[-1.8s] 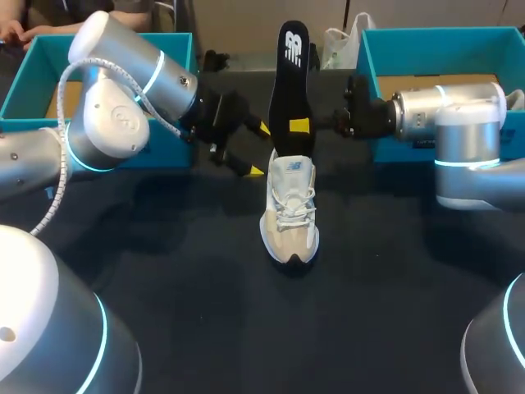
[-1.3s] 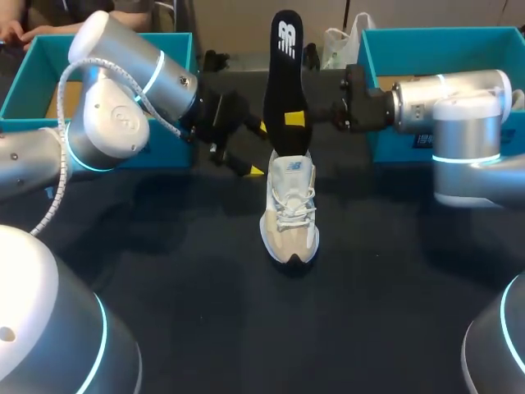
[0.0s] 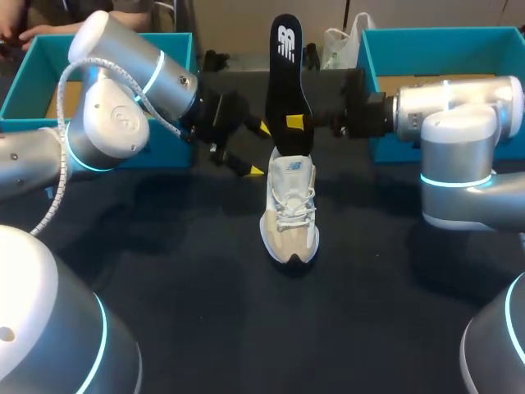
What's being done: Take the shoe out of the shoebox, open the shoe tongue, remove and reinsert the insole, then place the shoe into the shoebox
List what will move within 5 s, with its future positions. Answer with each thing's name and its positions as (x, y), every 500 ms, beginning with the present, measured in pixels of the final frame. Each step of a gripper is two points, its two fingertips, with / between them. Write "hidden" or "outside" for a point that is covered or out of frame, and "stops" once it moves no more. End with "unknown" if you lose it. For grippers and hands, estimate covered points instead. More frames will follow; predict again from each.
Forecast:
black insole with white logo: (288, 92) (286, 98) (285, 107) (287, 119) (288, 131) (289, 137) (288, 138) (288, 141) (288, 145) (288, 148) (288, 153)
robot's right gripper: (288, 122)/(288, 121) (284, 127)/(285, 126) (285, 138)/(285, 138) (287, 152)/(287, 151) (287, 164)/(287, 163) (286, 158)/(287, 156) (285, 151)/(285, 150) (286, 162)/(286, 161) (287, 161)/(287, 160) (287, 151)/(288, 150) (287, 165)/(287, 165)

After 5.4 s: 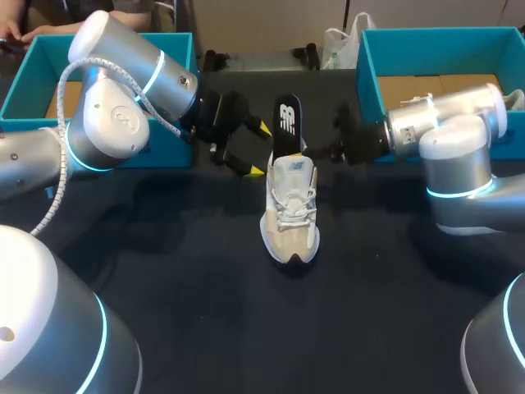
black insole with white logo: (289, 157) (287, 157) (287, 167) (288, 171) (289, 173) (290, 176) (290, 178) (290, 181) stops
robot's right gripper: (288, 164)/(289, 162) (286, 151)/(286, 150) (285, 168)/(285, 168) (287, 158)/(288, 156) (288, 170)/(288, 169) (289, 162)/(290, 160) (289, 161)/(289, 161) (288, 169)/(288, 169) (287, 160)/(288, 159) (286, 172)/(287, 171) (287, 165)/(290, 163)

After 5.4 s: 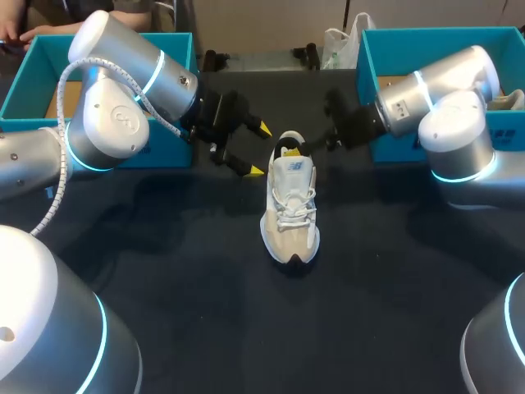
robot's left gripper: (267, 139)/(261, 173) (267, 139)/(261, 173) (267, 139)/(261, 173) (267, 139)/(261, 173) (267, 139)/(261, 173) (267, 139)/(261, 173) (266, 139)/(259, 173) (239, 120)/(230, 156) (209, 96)/(204, 132) (197, 86)/(193, 123) (197, 83)/(192, 120)
robot's right gripper: (286, 160)/(288, 158) (284, 148)/(287, 144) (290, 124)/(294, 119) (302, 111)/(307, 107) (320, 107)/(320, 107) (318, 103)/(318, 103) (321, 105)/(321, 105) (307, 119)/(307, 119) (297, 137)/(297, 137) (289, 155)/(289, 155) (290, 166)/(290, 166)

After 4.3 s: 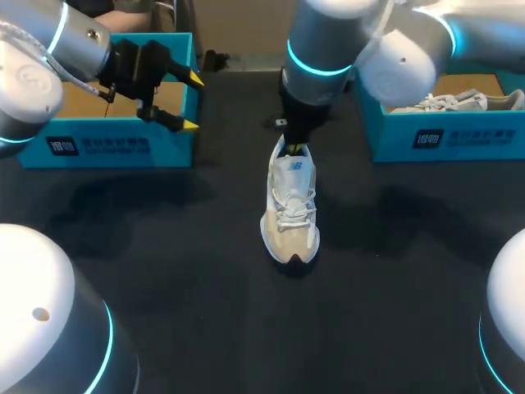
robot's right gripper: (293, 148)/(293, 148) (290, 161)/(290, 161) (290, 175)/(290, 175) (290, 180)/(290, 180) (301, 169)/(301, 169) (292, 173)/(292, 173) (292, 167)/(292, 167) (289, 172)/(289, 172) (290, 174)/(290, 174) (279, 177)/(296, 177) (269, 182)/(308, 182)

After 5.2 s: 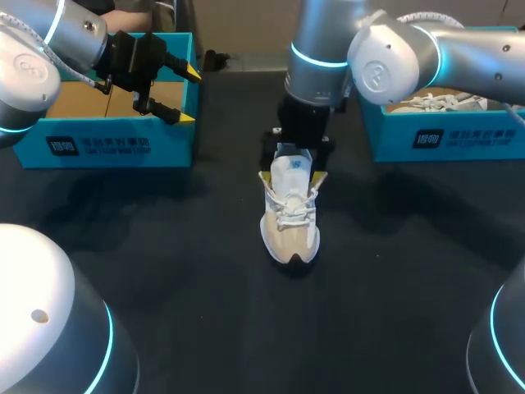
robot's right gripper: (269, 181)/(308, 181) (262, 177)/(301, 175) (264, 172)/(305, 170) (270, 166)/(314, 163) (266, 182)/(307, 181) (284, 187)/(300, 186) (288, 174)/(303, 173) (288, 167)/(305, 165) (285, 169)/(301, 167) (297, 143)/(316, 131) (303, 135)/(319, 105)

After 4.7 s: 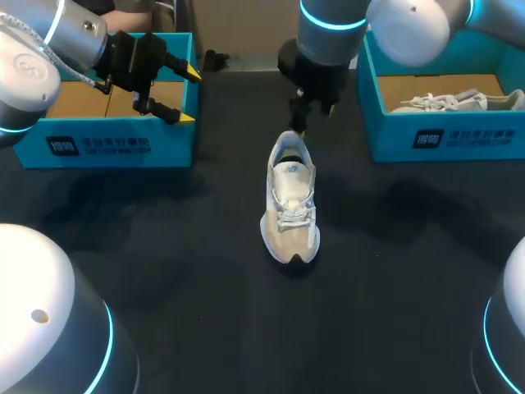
white and beige sneaker: (290, 202) (290, 202) (290, 202) (290, 202) (290, 202) (291, 201) (293, 194) (305, 170) (326, 132) (340, 101) (341, 92)
robot's right gripper: (301, 135)/(324, 114) (300, 142)/(309, 110) (296, 153)/(295, 121) (292, 158)/(290, 128) (293, 155)/(291, 131) (292, 152)/(291, 136) (292, 148)/(292, 144) (298, 136)/(298, 132) (311, 98)/(311, 94) (323, 55)/(322, 51) (327, 44)/(326, 40)

